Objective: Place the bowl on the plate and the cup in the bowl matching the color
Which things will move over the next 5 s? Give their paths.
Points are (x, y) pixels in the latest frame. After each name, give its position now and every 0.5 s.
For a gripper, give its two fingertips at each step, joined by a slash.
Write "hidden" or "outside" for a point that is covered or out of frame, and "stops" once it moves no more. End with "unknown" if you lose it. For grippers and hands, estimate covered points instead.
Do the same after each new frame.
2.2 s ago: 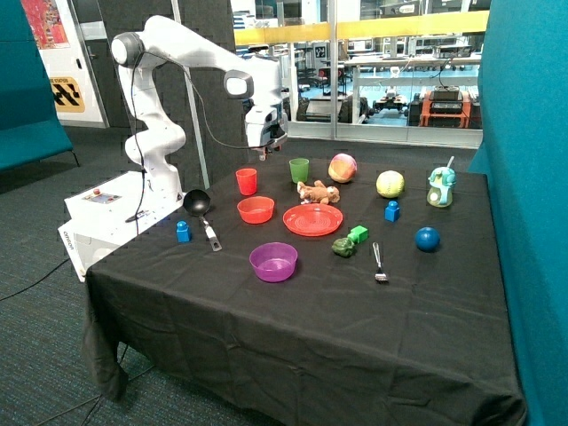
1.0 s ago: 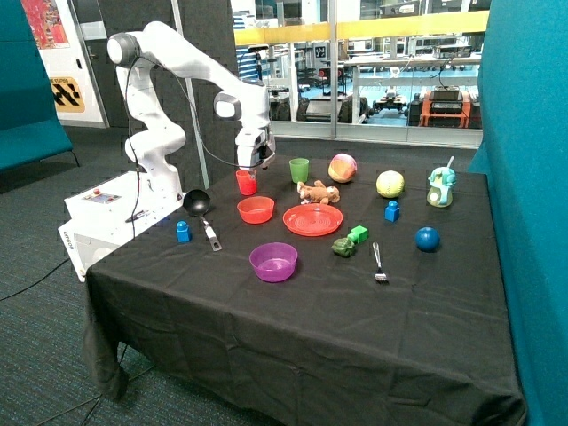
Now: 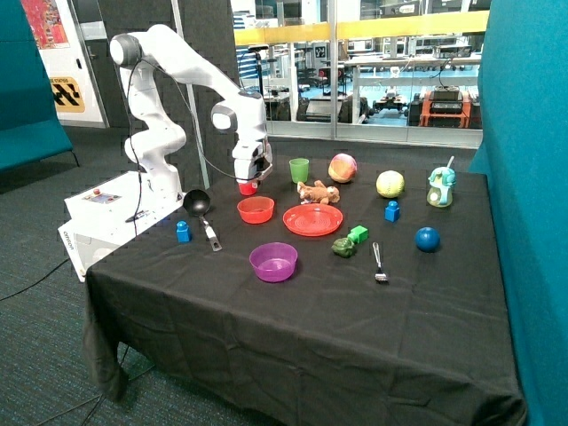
gripper: (257, 187)/(258, 187) (258, 195)/(259, 194) (261, 197)/(263, 195) (262, 200)/(264, 198) (258, 202)/(262, 198) (255, 204)/(261, 198) (260, 205)/(265, 199) (260, 206)/(264, 201) (258, 205)/(260, 203) (259, 204)/(259, 204) (261, 201)/(262, 201)

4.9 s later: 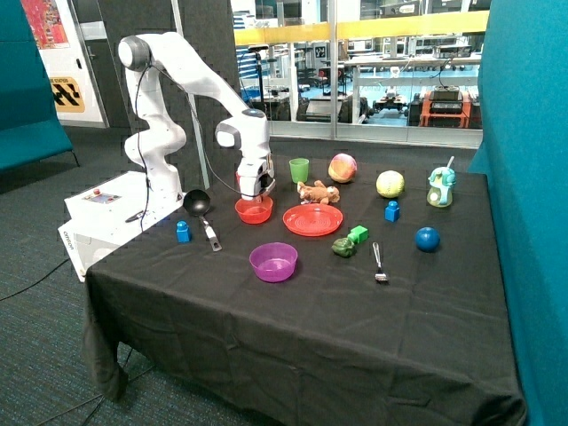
red bowl: (254, 209) (263, 201) (276, 195) (297, 196) (305, 202) (312, 209) (317, 213) stops
gripper: (261, 202)/(261, 202) (268, 192)/(268, 192) (280, 185)/(280, 185) (304, 186)/(304, 186) (318, 195)/(318, 195) (323, 203)/(323, 201) (310, 202)/(313, 196) (296, 189)/(300, 181) (276, 180)/(281, 173) (263, 175)/(266, 170) (255, 175)/(258, 170)

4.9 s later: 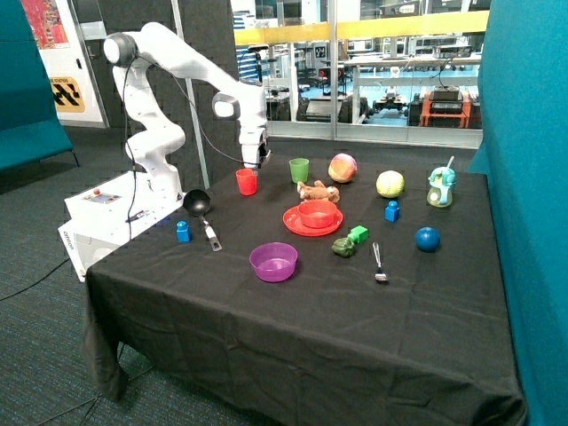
red cup: (247, 181) (247, 181) (247, 181) (247, 181) (247, 181) (247, 181) (247, 181) (248, 182) (249, 182) (251, 181) (258, 176)
gripper: (257, 175)/(260, 170) (251, 174)/(253, 169) (249, 174)/(251, 169) (246, 176)/(248, 171) (245, 181)/(246, 176) (246, 184)/(247, 179) (246, 185)/(247, 183) (247, 184)/(247, 184) (249, 183)/(249, 183) (252, 181)/(252, 181) (260, 175)/(260, 175)

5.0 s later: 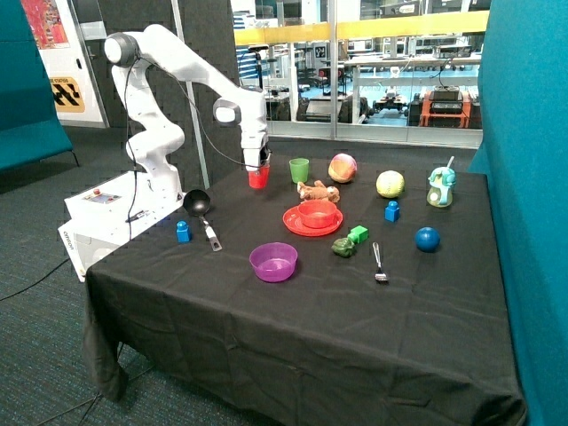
red cup: (258, 176) (277, 170) (299, 170) (312, 179) (319, 185) (319, 194) (318, 201) (318, 204) (315, 205) stops
gripper: (260, 175)/(260, 175) (277, 169)/(277, 169) (298, 169)/(298, 169) (310, 177)/(310, 177) (317, 182)/(317, 182) (316, 191)/(317, 190) (317, 199)/(318, 199) (315, 204)/(315, 203) (312, 207)/(316, 203) (311, 207)/(317, 201) (306, 199)/(314, 191)

